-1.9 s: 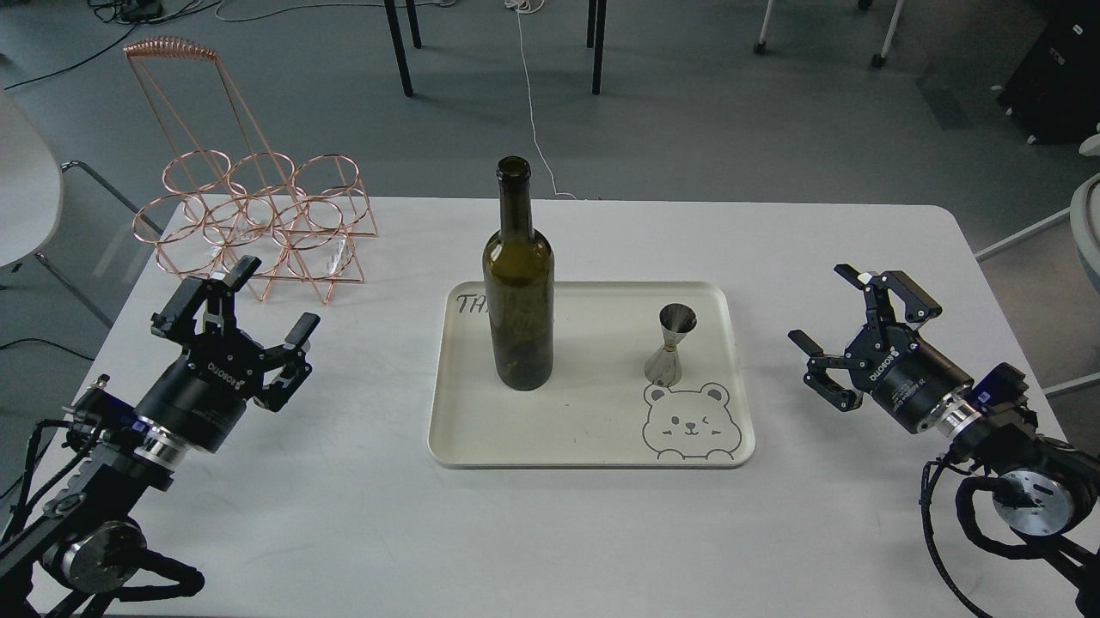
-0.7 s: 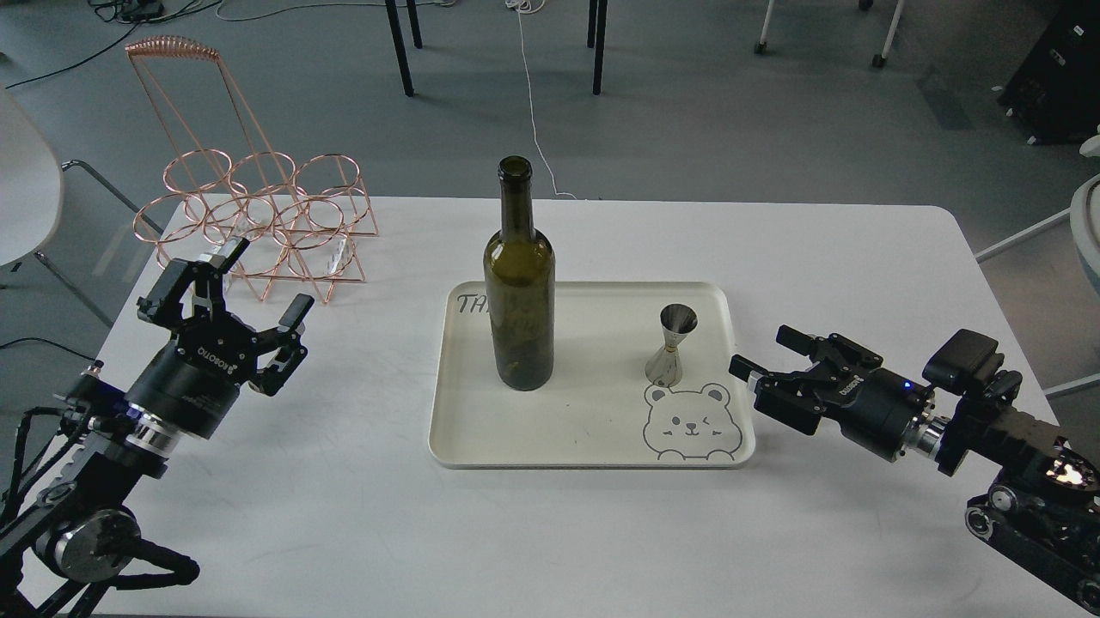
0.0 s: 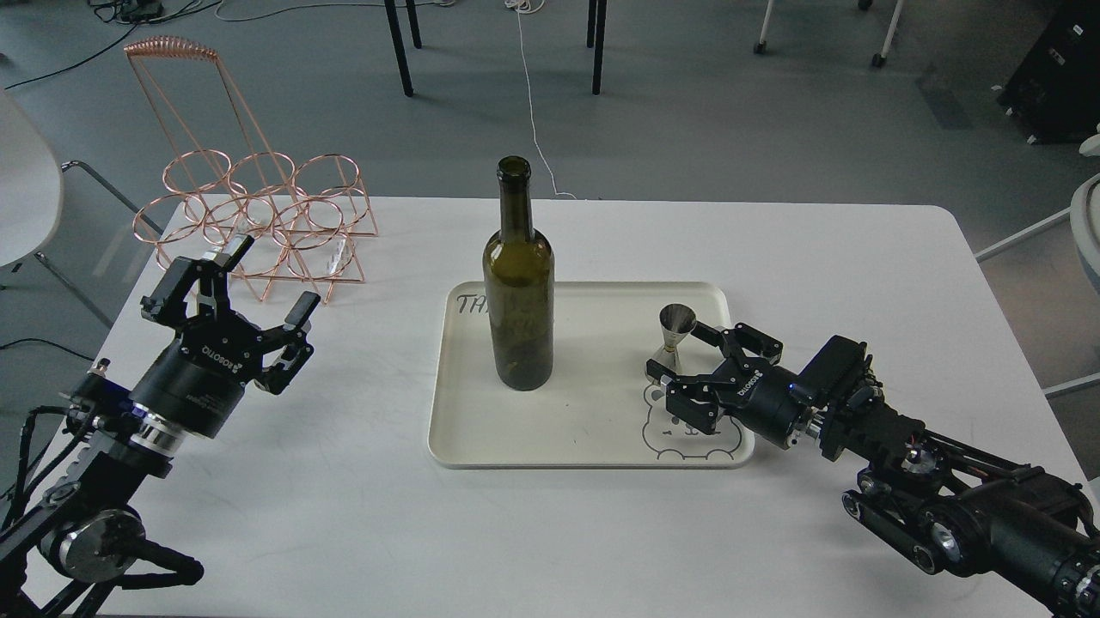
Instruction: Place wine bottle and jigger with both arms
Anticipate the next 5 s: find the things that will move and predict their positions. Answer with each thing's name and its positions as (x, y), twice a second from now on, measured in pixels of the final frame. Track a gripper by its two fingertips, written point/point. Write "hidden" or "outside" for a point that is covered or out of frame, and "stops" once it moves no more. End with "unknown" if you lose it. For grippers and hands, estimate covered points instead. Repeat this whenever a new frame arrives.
steel jigger: (670, 345) (670, 345) (672, 340) (780, 280) (849, 317) (849, 326) stops
robot's left gripper: (253, 241)/(318, 295) (255, 238)/(322, 292) (253, 239)/(320, 292) (254, 242)/(321, 295) (259, 245)/(325, 298) (259, 249)/(325, 301) (257, 247)/(324, 300) (255, 252)/(322, 304) (268, 252)/(332, 305) (334, 258)/(371, 309) (409, 245)/(375, 230)
robot's right gripper: (652, 359)/(679, 334) (637, 348)/(654, 334) (648, 334)/(659, 325) (757, 270)/(771, 263) (823, 307)/(838, 303) (820, 317)/(853, 308) (838, 329)/(893, 313) (857, 359)/(910, 337) (865, 192)/(863, 235) (788, 216)/(752, 277) (787, 244)/(750, 304)

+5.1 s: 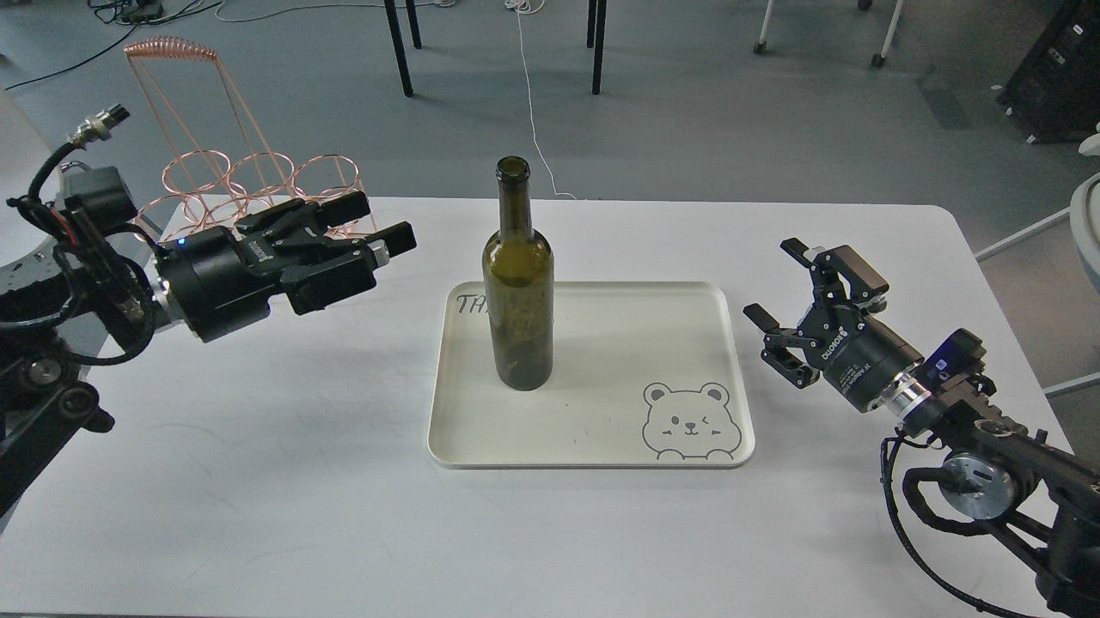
dark green wine bottle: (519, 288) (519, 288) (519, 288) (519, 288) (519, 288) (519, 288) (496, 247) (428, 141) (332, 106) (298, 114) (272, 122)
robot's left gripper: (420, 236)/(378, 205) (480, 265)/(435, 210) (501, 250)/(456, 198) (535, 236)/(490, 186) (558, 238)/(520, 193) (570, 212)/(552, 190) (566, 195)/(561, 190) (479, 31)/(473, 25) outside outside outside

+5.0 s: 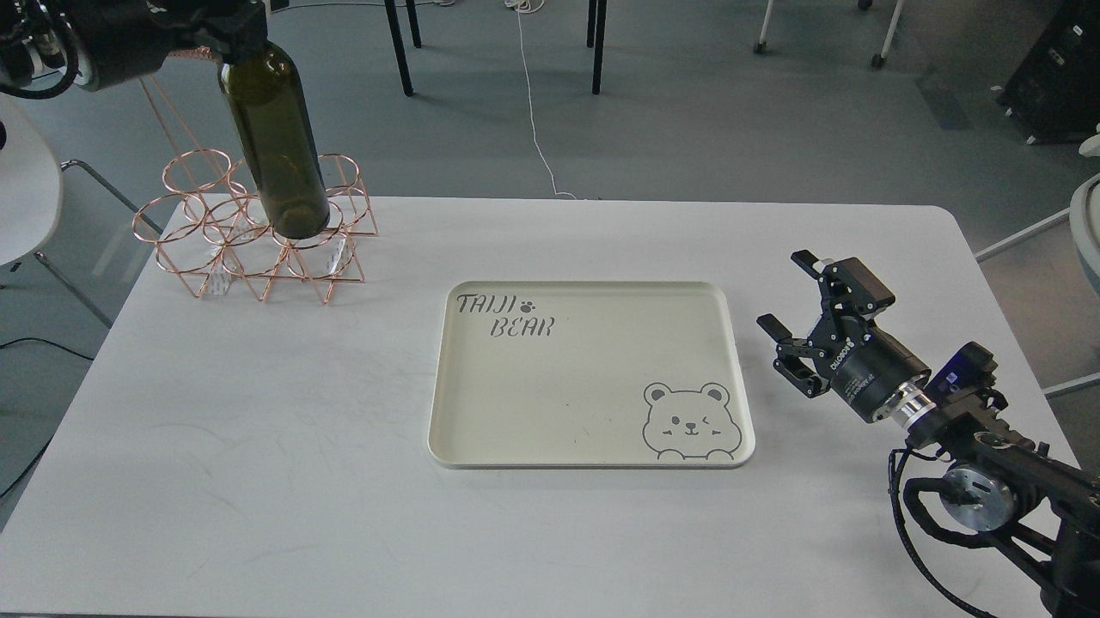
dark green wine bottle: (272, 122) (276, 132) (280, 142) (291, 165) (296, 189) stops
robot's left gripper: outside outside (292, 15)/(283, 11) (300, 54)/(291, 49) (307, 86)/(296, 81) (318, 99)/(290, 87) (326, 111)/(273, 89) (301, 113)/(239, 87) (285, 177)/(230, 153) (364, 189)/(371, 228) (348, 196)/(399, 252)
robot's right gripper: (798, 255)/(764, 314) (799, 259)/(765, 317) (799, 263)/(765, 322) (799, 264)/(765, 322) (799, 272)/(766, 330) (799, 272)/(766, 330) (799, 272)/(766, 330) (800, 272)/(766, 331) (808, 262)/(772, 320) (813, 236)/(771, 294) (796, 226)/(750, 285)

